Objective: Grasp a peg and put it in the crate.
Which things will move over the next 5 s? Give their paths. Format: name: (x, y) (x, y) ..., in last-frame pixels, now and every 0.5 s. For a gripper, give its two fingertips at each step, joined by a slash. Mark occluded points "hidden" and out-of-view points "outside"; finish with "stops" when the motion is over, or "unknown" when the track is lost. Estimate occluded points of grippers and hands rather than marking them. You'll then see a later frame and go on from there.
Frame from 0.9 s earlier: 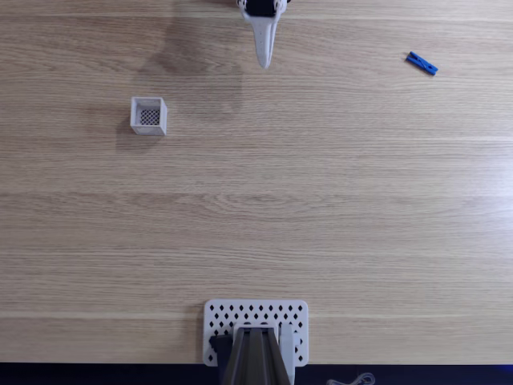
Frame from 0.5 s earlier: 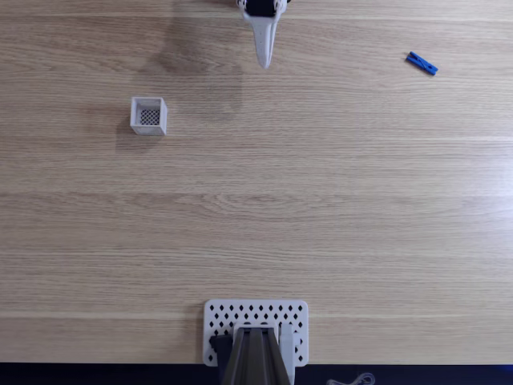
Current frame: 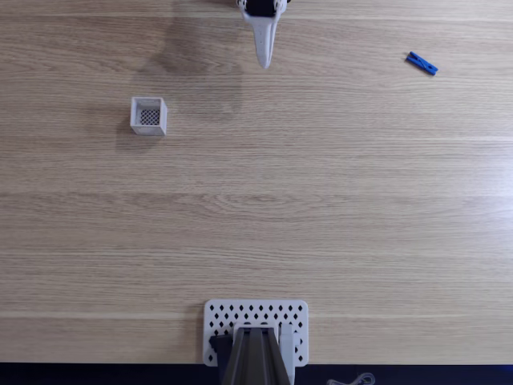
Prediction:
gripper: (268, 62)/(268, 62) (313, 54)/(313, 54) (368, 44)/(368, 44) outside outside (434, 20)/(434, 20) (410, 48)/(411, 47) (403, 50)/(416, 37) (405, 57)/(417, 45) (410, 64)/(422, 52) (415, 61)/(424, 52)

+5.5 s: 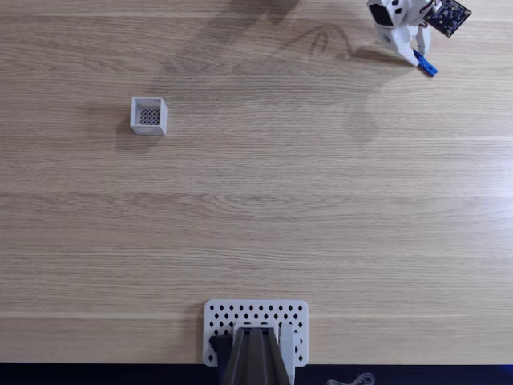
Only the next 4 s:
blue clothes peg: (424, 63) (352, 96) (255, 114) (169, 107) (138, 107) (141, 112) (149, 113) stops
gripper: (416, 61)/(419, 58) (381, 90)/(384, 88) (254, 112)/(258, 112) (162, 96)/(165, 98) (147, 108)/(150, 110) (138, 106)/(141, 108) (138, 106)/(141, 108) (197, 115)/(197, 115) (273, 93)/(273, 93)

